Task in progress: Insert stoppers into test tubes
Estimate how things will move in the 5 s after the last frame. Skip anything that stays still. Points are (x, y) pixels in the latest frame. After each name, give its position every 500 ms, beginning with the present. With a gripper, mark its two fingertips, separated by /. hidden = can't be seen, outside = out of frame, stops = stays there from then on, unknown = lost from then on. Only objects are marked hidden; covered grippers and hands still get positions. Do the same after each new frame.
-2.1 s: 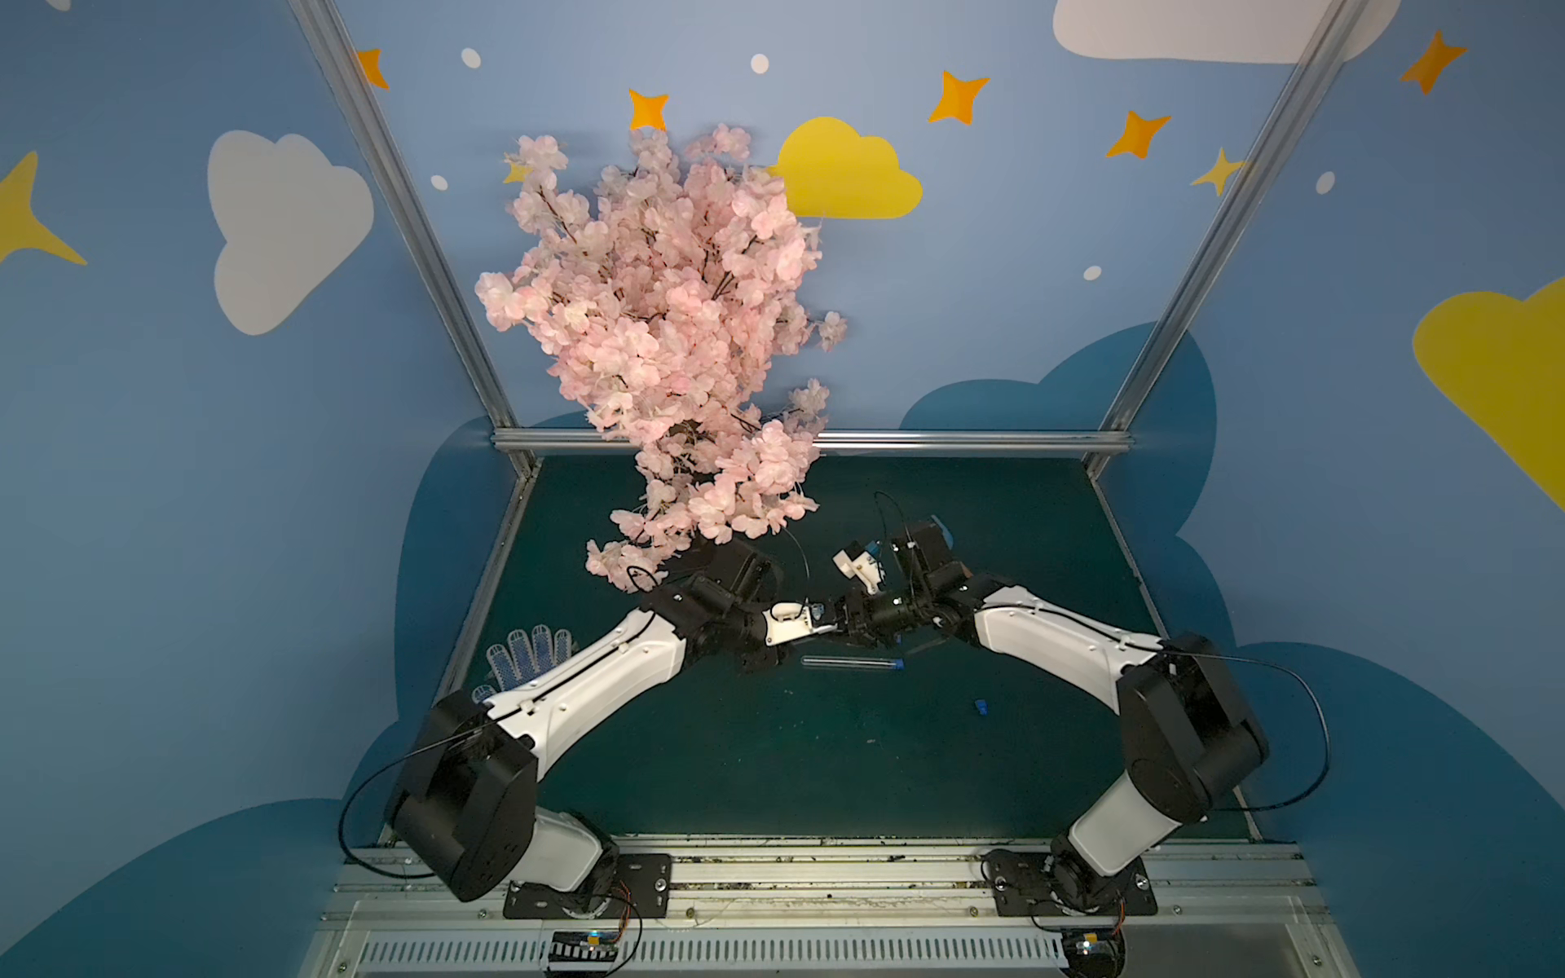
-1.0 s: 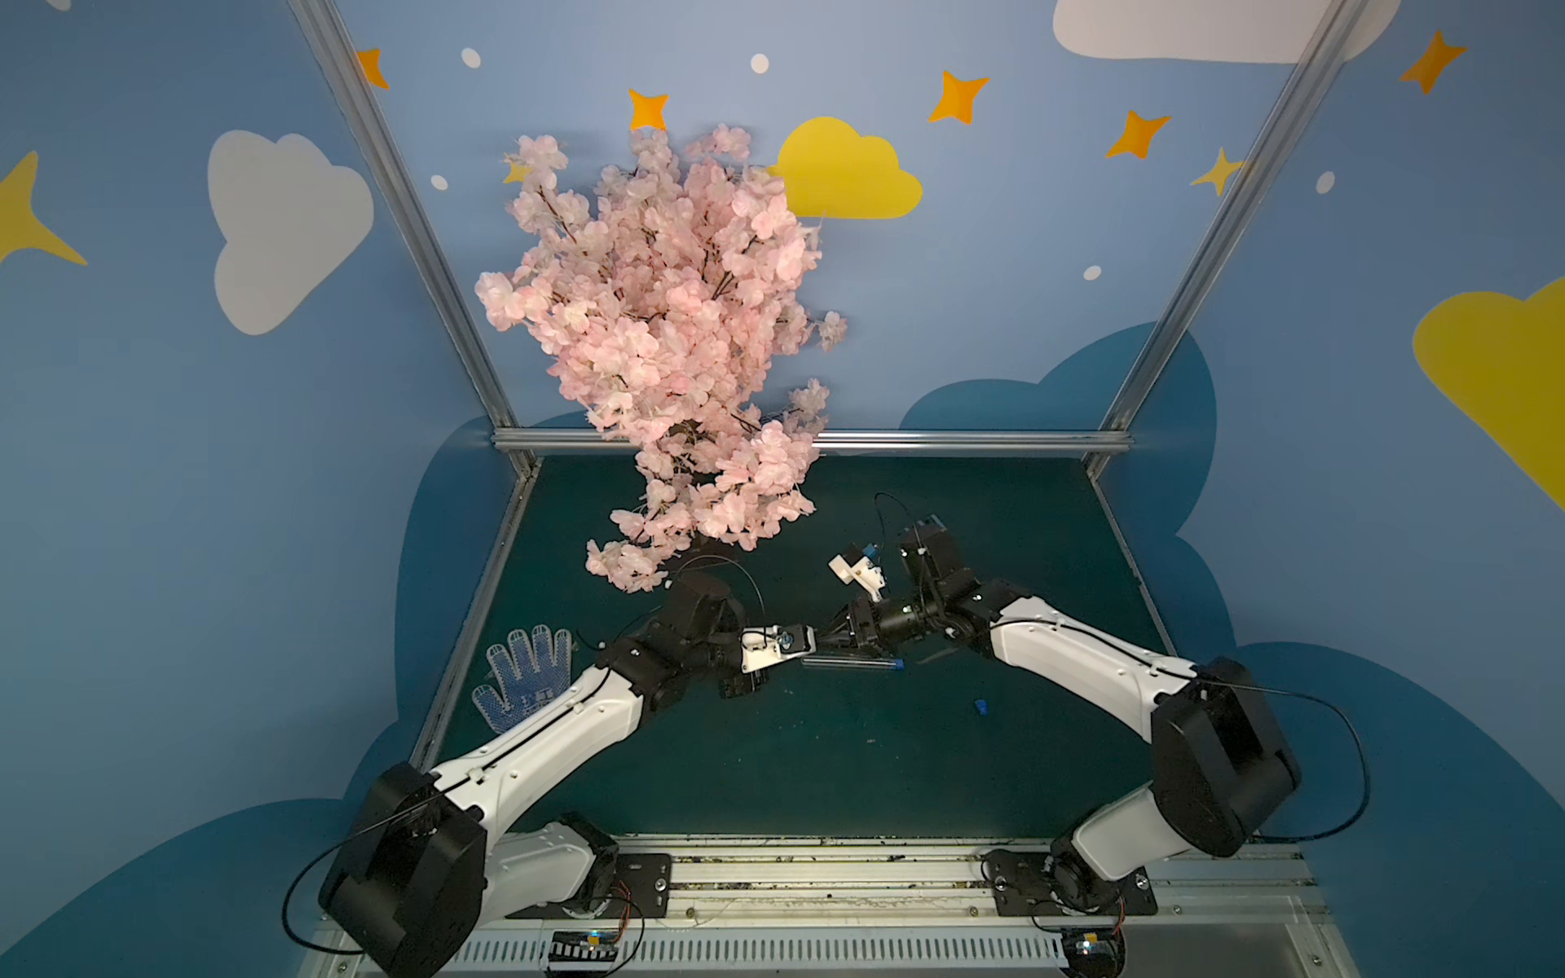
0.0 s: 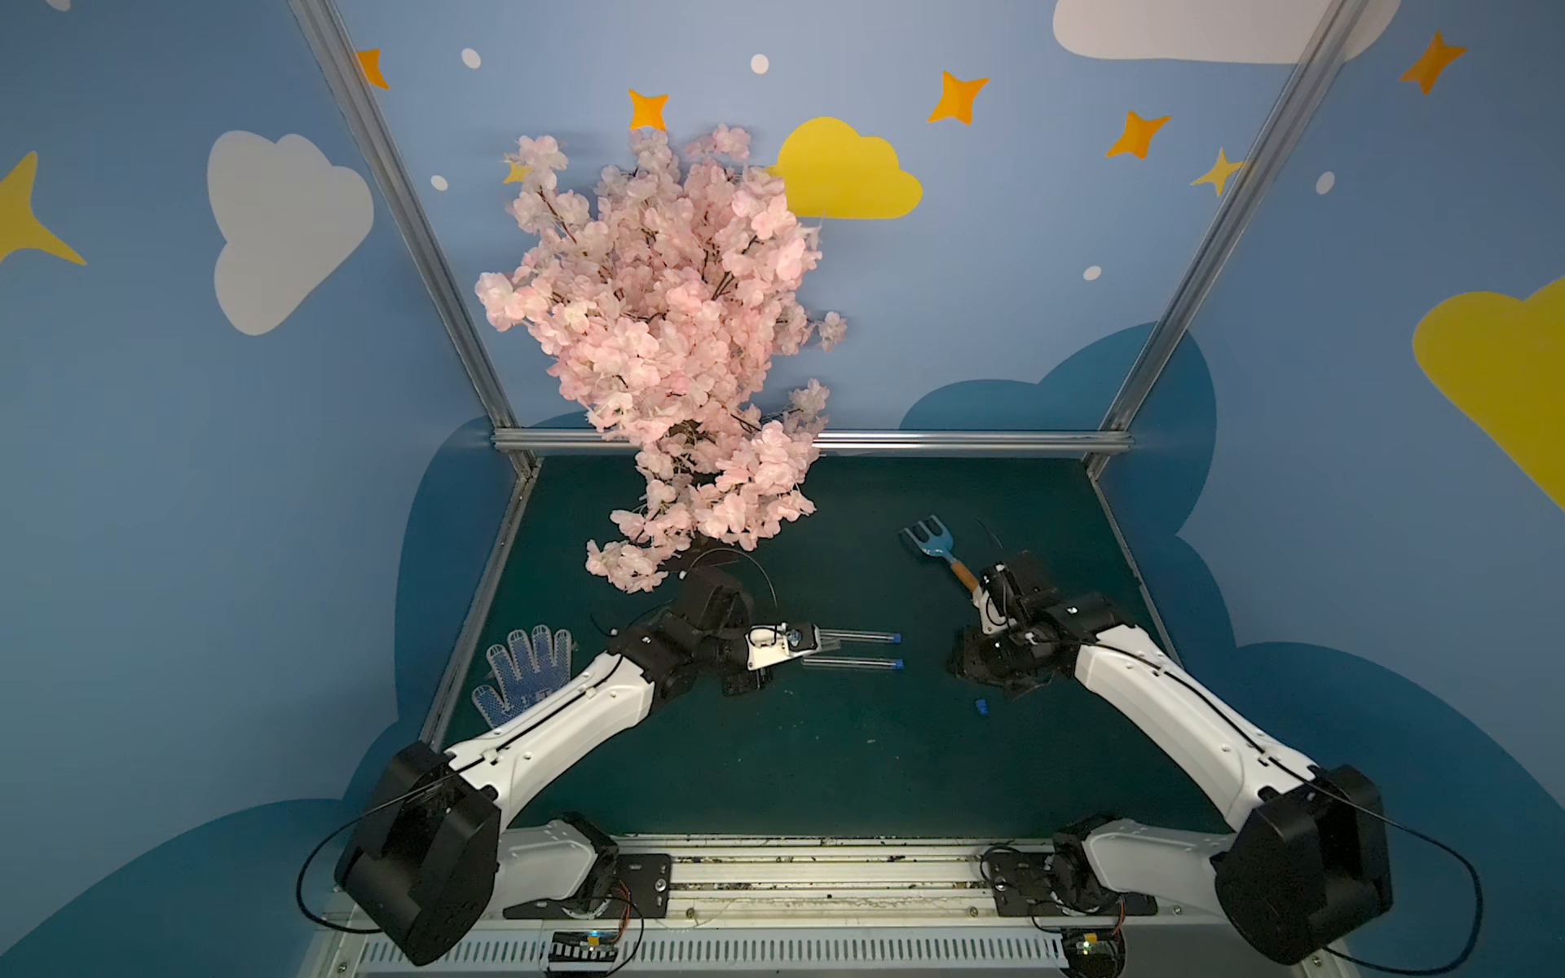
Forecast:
small blue stopper: (981, 707) (981, 707) (981, 707) (981, 707) hidden hidden hidden (905, 704) stops
right gripper: (949, 658)/(954, 675) (973, 697)/(990, 707) (973, 702)/(990, 707) (973, 702)/(988, 707) (957, 701)/(969, 709) (936, 699)/(946, 711) (915, 699)/(925, 711) (904, 697)/(914, 710) (921, 646)/(929, 661) (944, 582)/(951, 601) (917, 683)/(922, 701)

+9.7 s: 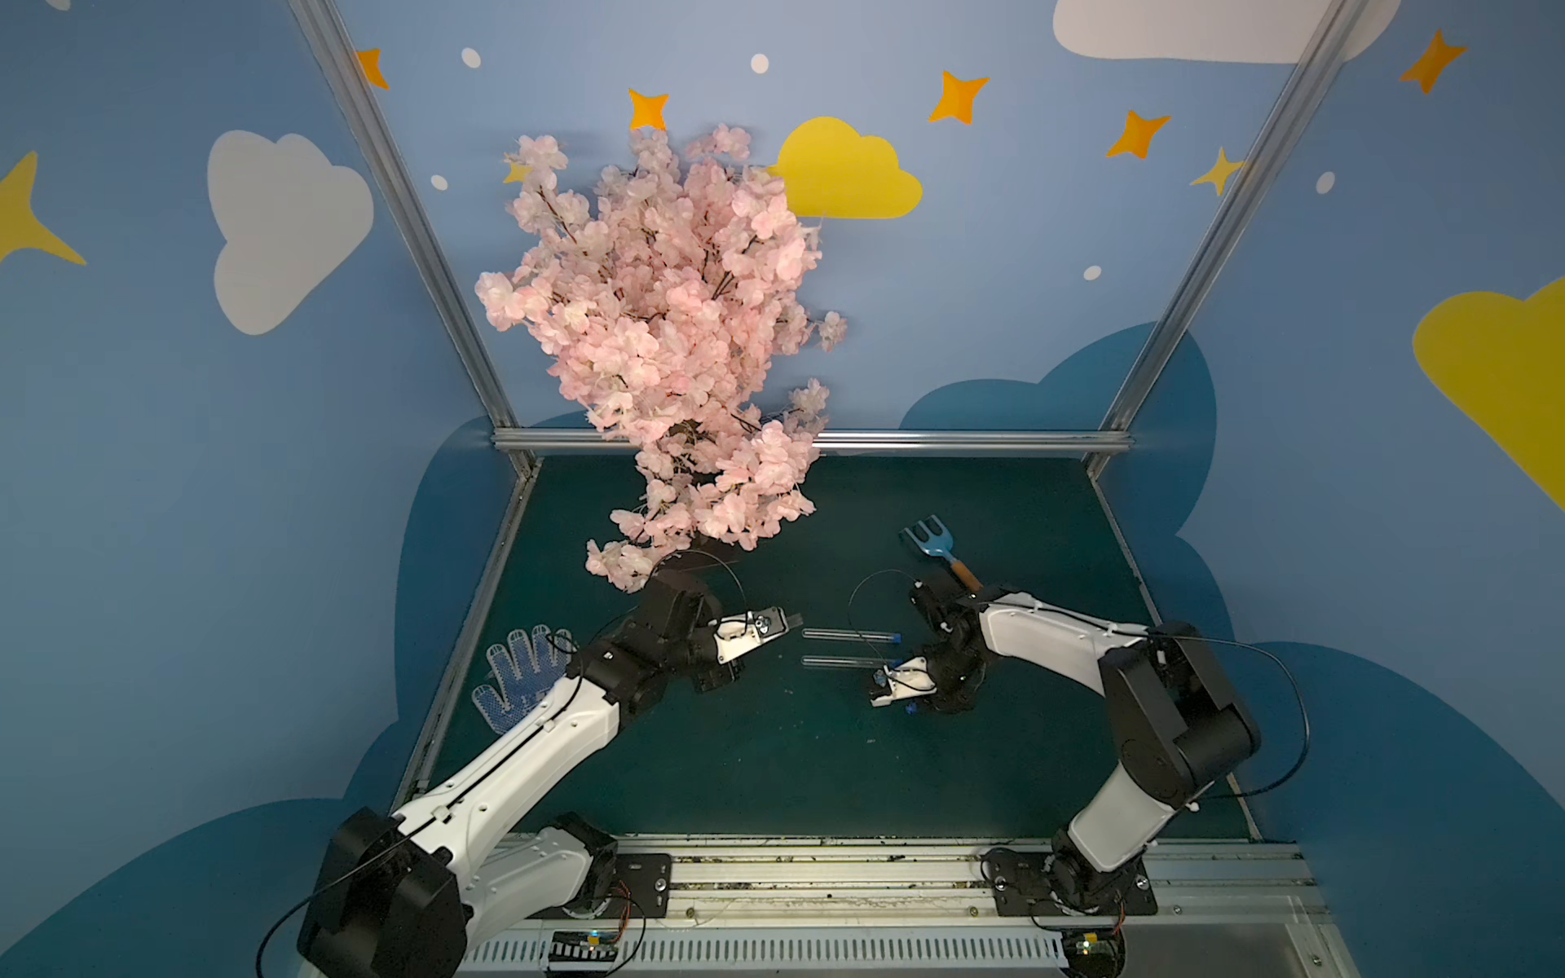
small blue stopper: (910, 711) (910, 711) (910, 715) (909, 716) (907, 716) (906, 715) (905, 714) (894, 706) (875, 692) (867, 686) (864, 683)
left gripper: (748, 631)/(758, 650) (748, 631)/(758, 650) (748, 633)/(758, 653) (748, 633)/(758, 653) (749, 633)/(758, 653) (751, 633)/(759, 653) (753, 633)/(760, 653) (773, 647)/(777, 665) (806, 670)/(806, 684) (821, 678)/(819, 690) (825, 676)/(823, 688)
right gripper: (912, 702)/(917, 716) (912, 702)/(917, 716) (914, 705)/(917, 720) (911, 707)/(916, 721) (910, 707)/(914, 721) (910, 707)/(913, 721) (910, 707)/(912, 721) (899, 699)/(900, 713) (880, 685)/(879, 700) (871, 678)/(869, 693) (867, 676)/(867, 690)

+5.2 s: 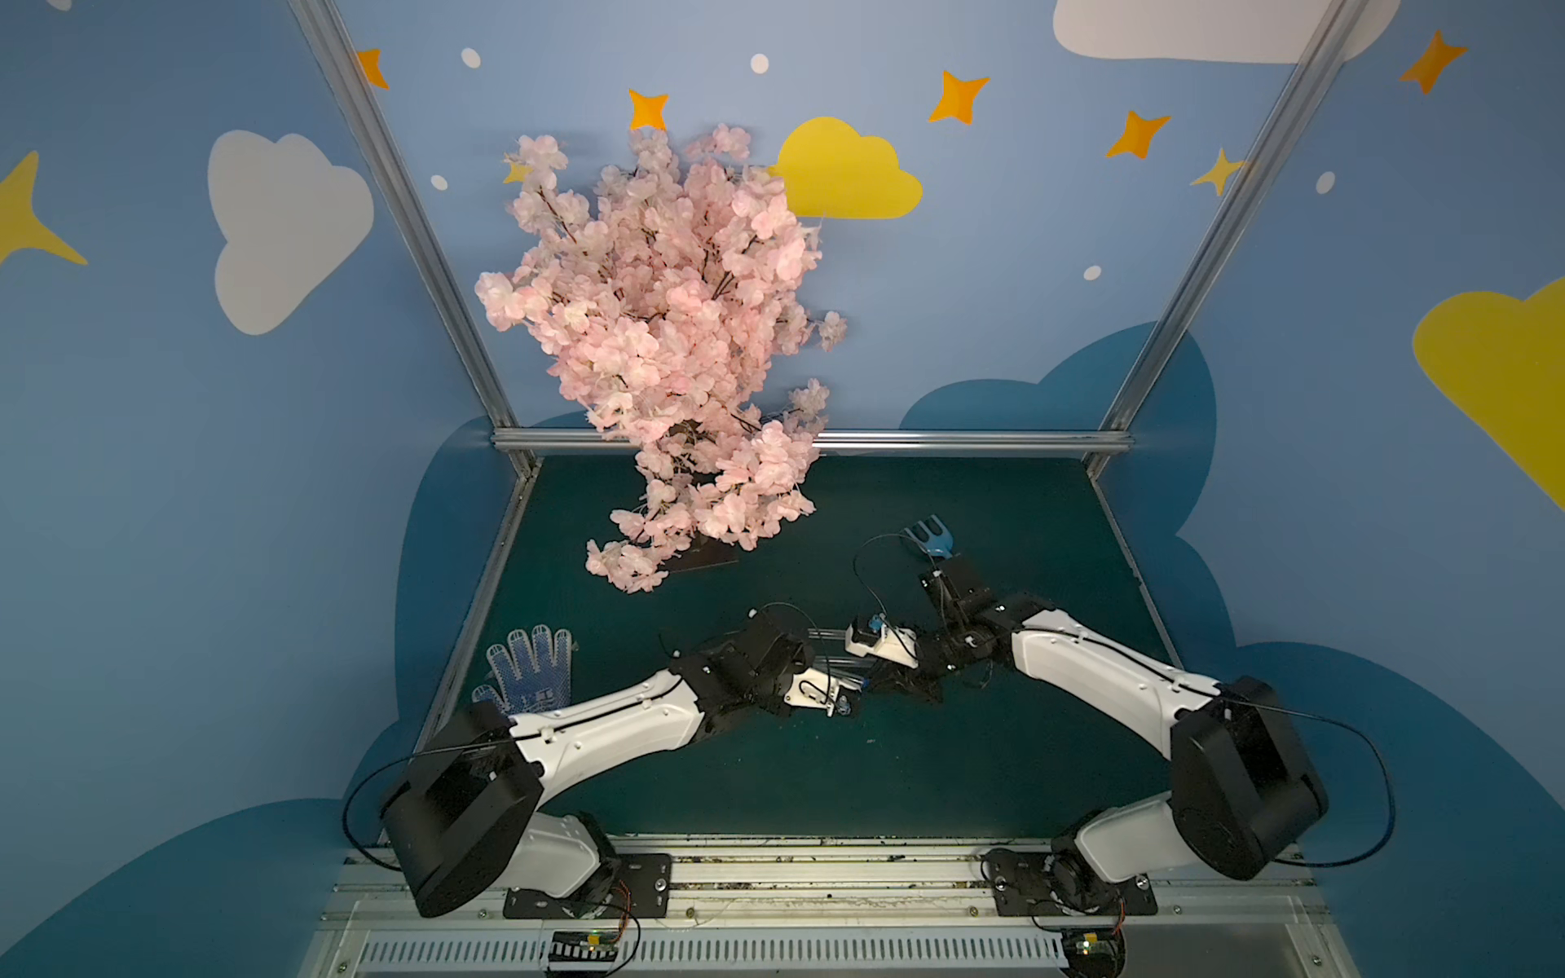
small blue stopper: (863, 682) hidden hidden hidden hidden hidden hidden hidden (873, 719) (873, 790) (904, 767)
left gripper: (826, 675)/(824, 687) (826, 673)/(824, 685) (821, 677)/(818, 689) (816, 682)/(812, 693) (814, 685)/(809, 694) (814, 684)/(809, 694) (814, 682)/(809, 692) (824, 682)/(819, 694) (824, 699)/(817, 711) (807, 702)/(800, 719) (802, 675)/(800, 694)
right gripper: (866, 675)/(866, 689) (864, 671)/(864, 686) (857, 677)/(857, 692) (851, 685)/(852, 698) (850, 688)/(852, 700) (845, 688)/(847, 700) (839, 682)/(841, 694) (851, 687)/(856, 699) (844, 670)/(851, 685) (858, 626)/(866, 641) (897, 645)/(904, 660)

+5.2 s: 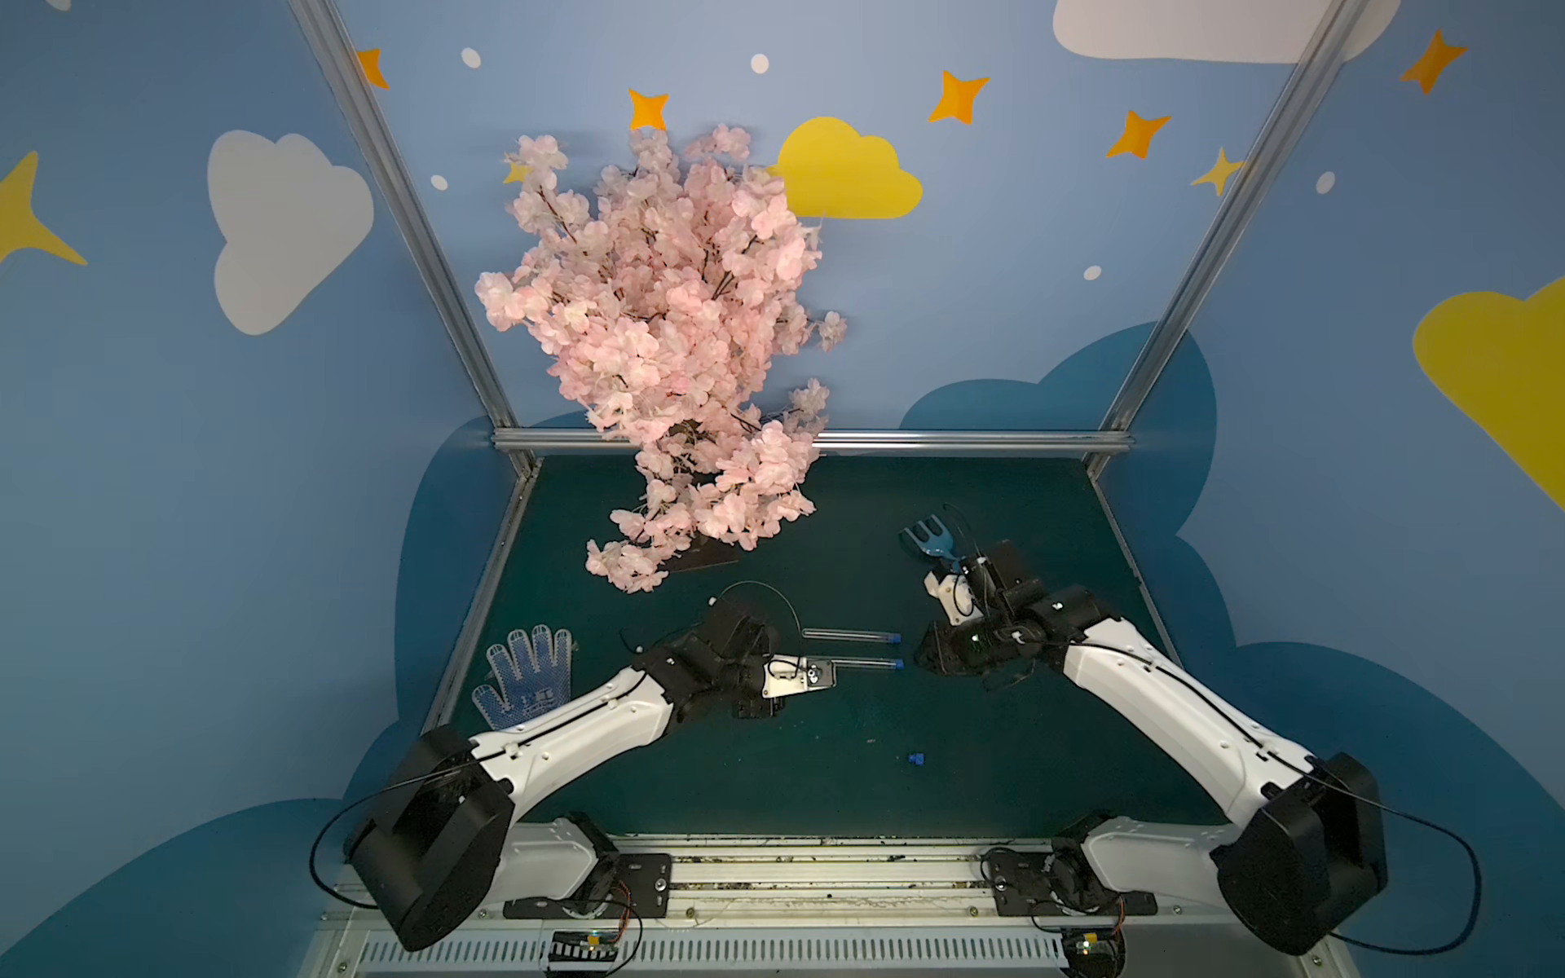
small blue stopper: (917, 758) (905, 726) (890, 719) hidden hidden hidden hidden hidden hidden hidden hidden
left gripper: (800, 665)/(800, 685) (802, 660)/(802, 680) (782, 645)/(787, 665) (748, 643)/(755, 663) (729, 637)/(738, 657) (726, 636)/(736, 655) (726, 636)/(736, 655) (726, 636)/(736, 655) (726, 636)/(736, 655) (728, 637)/(737, 657) (744, 648)/(751, 668)
right gripper: (912, 653)/(919, 667) (915, 716)/(924, 731) (893, 655)/(900, 672) (901, 696)/(908, 715) (889, 708)/(902, 726) stops

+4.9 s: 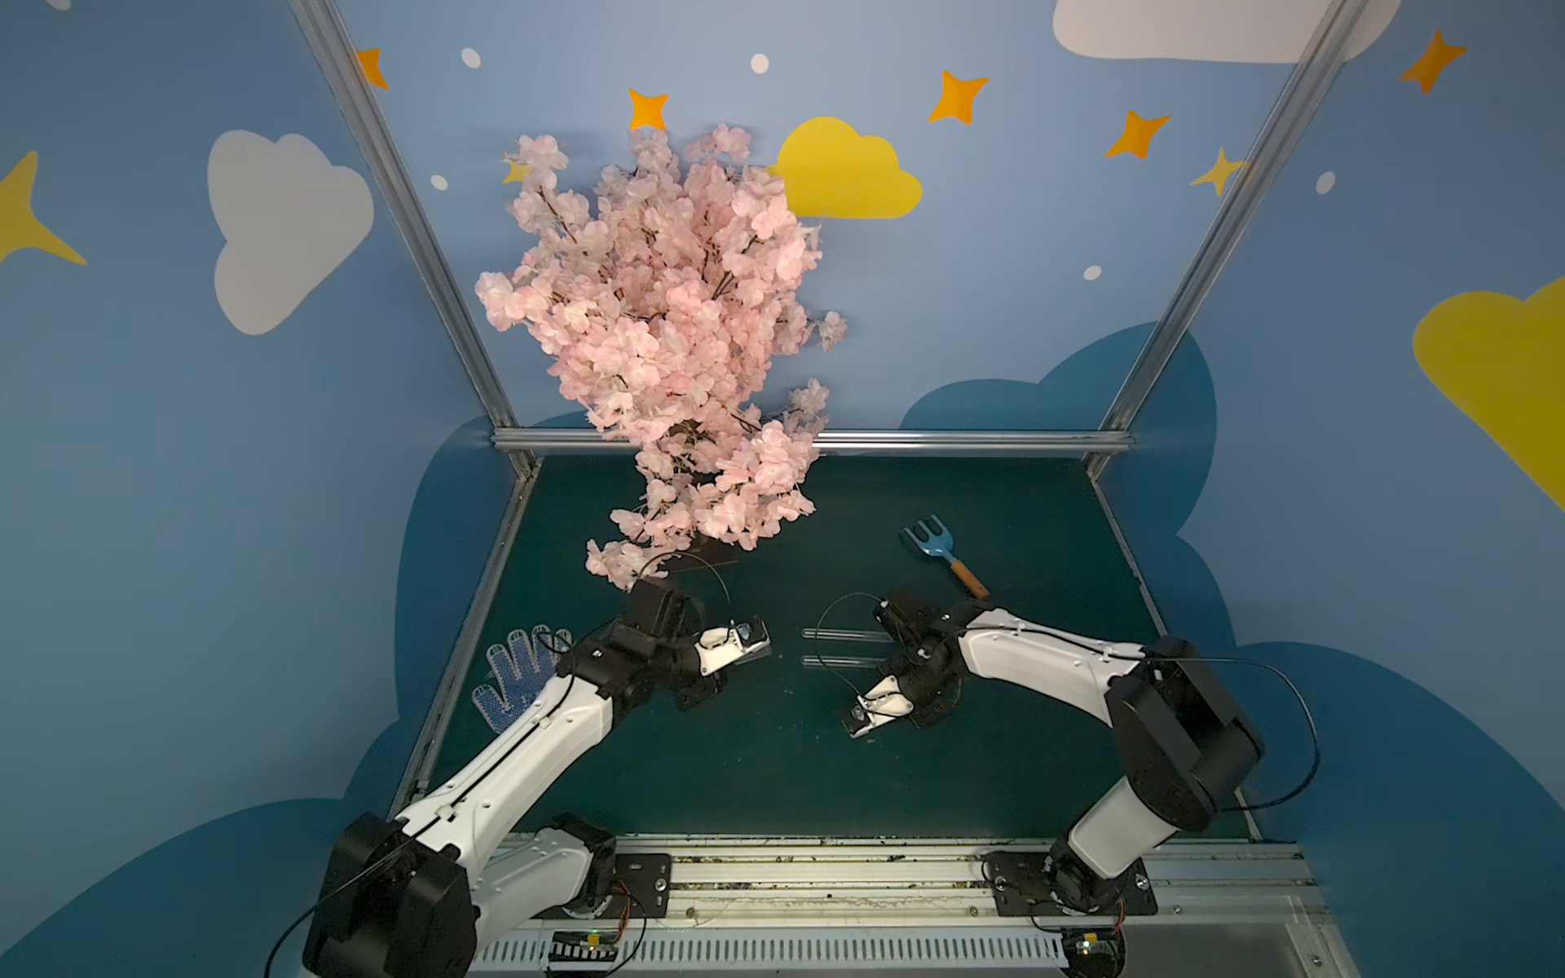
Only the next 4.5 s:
small blue stopper: hidden (851, 763) (805, 856) (805, 856) (805, 856) hidden hidden hidden hidden hidden
left gripper: (734, 643)/(741, 663) (787, 670)/(790, 689) (780, 672)/(785, 692) (743, 631)/(753, 648) (721, 611)/(736, 626) stops
right gripper: (888, 707)/(897, 719) (888, 699)/(895, 714) (888, 699)/(895, 716) (863, 748)/(868, 768) (812, 834)/(809, 856) (802, 848)/(802, 868) (805, 851)/(805, 866) (808, 847)/(808, 859) (817, 836)/(817, 848) (837, 750)/(837, 762)

